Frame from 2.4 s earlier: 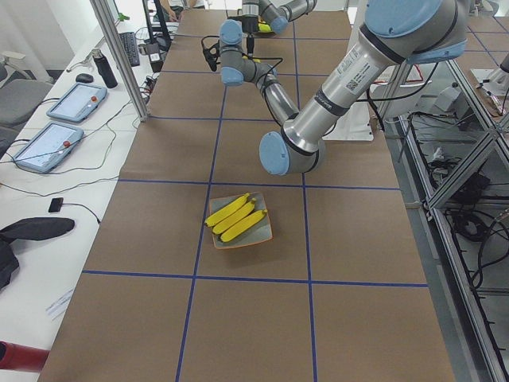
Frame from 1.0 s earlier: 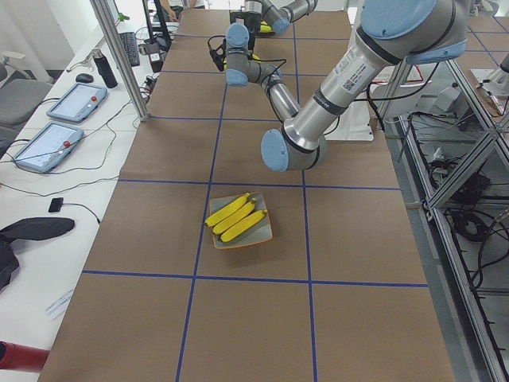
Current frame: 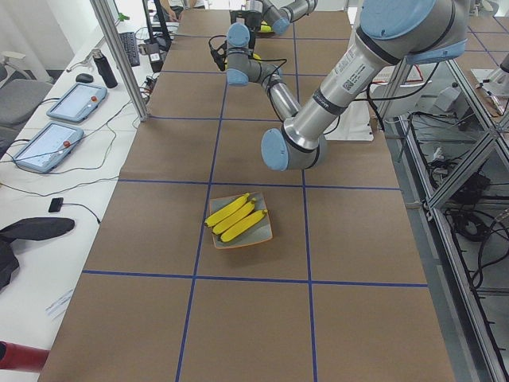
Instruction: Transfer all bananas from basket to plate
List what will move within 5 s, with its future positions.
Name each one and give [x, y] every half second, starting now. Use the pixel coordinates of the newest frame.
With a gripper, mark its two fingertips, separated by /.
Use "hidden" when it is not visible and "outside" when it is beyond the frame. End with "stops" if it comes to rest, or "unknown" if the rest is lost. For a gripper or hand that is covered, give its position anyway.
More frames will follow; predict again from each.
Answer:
yellow banana: [241, 58] [241, 76] [242, 94] [242, 112] [245, 146] [249, 179] [251, 206] [251, 221] [251, 227] stops
robot's left gripper: [238, 66]/[233, 57] [239, 65]/[235, 58] [239, 83]/[235, 76] [238, 117]/[234, 110] [241, 164]/[238, 157] [243, 194]/[239, 188] [247, 216]/[242, 211] [248, 232]/[242, 228] [248, 237]/[242, 233] [245, 237]/[239, 233] [244, 237]/[238, 233]
robot's right gripper: [250, 59]/[250, 61] [251, 55]/[250, 59] [251, 51]/[250, 56] [245, 51]/[246, 54] [243, 53]/[244, 55] [242, 54]/[244, 56] [243, 58]/[244, 60] stops

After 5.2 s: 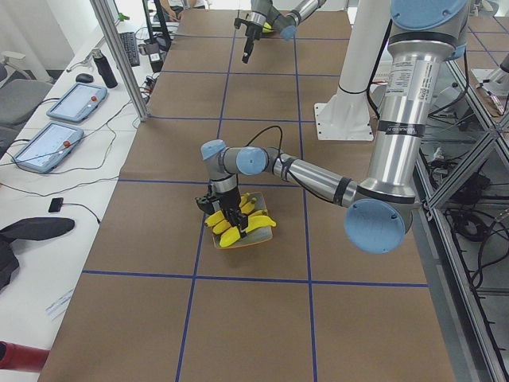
robot's left gripper: [244, 237]/[238, 233] [247, 237]/[240, 232] [248, 233]/[236, 224] [243, 216]/[230, 206] [231, 204]/[223, 187] [221, 199]/[221, 178] [218, 201]/[222, 180] [213, 219]/[219, 196] [217, 224]/[222, 200] [221, 225]/[226, 200] [221, 225]/[226, 200]
robot's right gripper: [244, 62]/[245, 63] [244, 62]/[245, 63] [244, 62]/[246, 63] [244, 62]/[246, 63] [240, 54]/[242, 54] [239, 37]/[241, 35] [243, 23]/[244, 19] [238, 12]/[239, 7] [241, 6]/[240, 1] [248, 4]/outside [251, 2]/outside

